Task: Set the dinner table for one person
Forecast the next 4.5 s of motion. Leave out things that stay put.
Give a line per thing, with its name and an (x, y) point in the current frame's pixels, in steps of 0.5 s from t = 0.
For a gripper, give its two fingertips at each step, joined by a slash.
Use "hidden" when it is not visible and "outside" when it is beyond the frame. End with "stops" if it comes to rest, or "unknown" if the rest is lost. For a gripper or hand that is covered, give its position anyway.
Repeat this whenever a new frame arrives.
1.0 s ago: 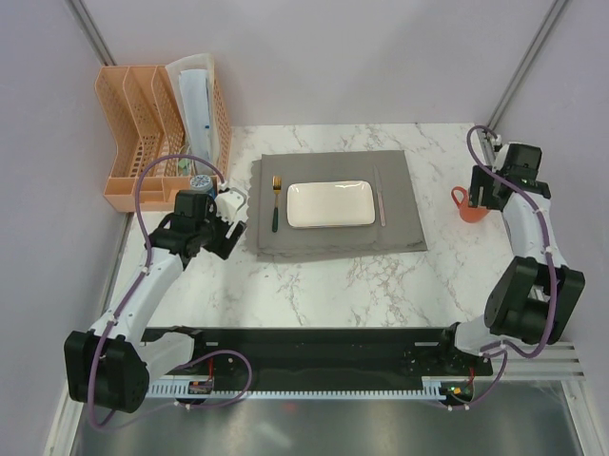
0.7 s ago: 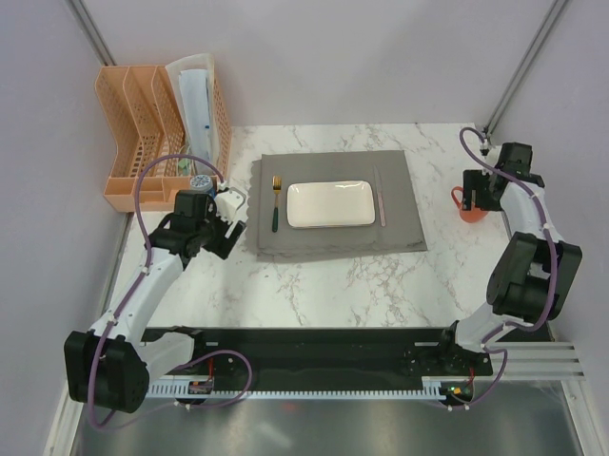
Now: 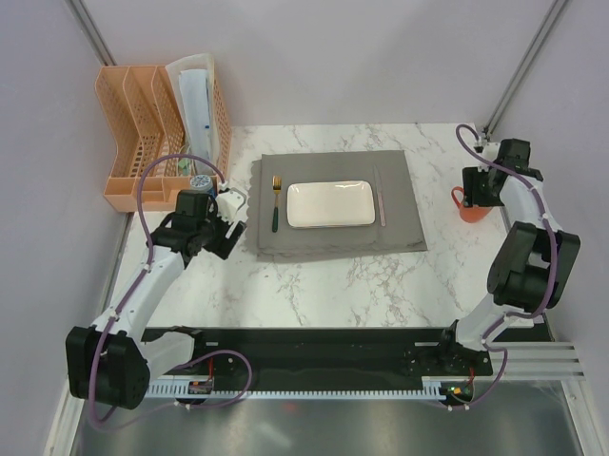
orange mug: (473, 205) (476, 204) (479, 201) (470, 171) (442, 160) (412, 170) (403, 168) stops
robot's right gripper: (465, 205)/(486, 204) (470, 209)/(471, 209) (466, 208)/(468, 208) (458, 183)/(460, 183) (422, 158)/(424, 158) (397, 171)/(399, 171) (391, 171)/(393, 170) (394, 172)/(396, 172) (392, 173)/(396, 172) (391, 177)/(405, 173)

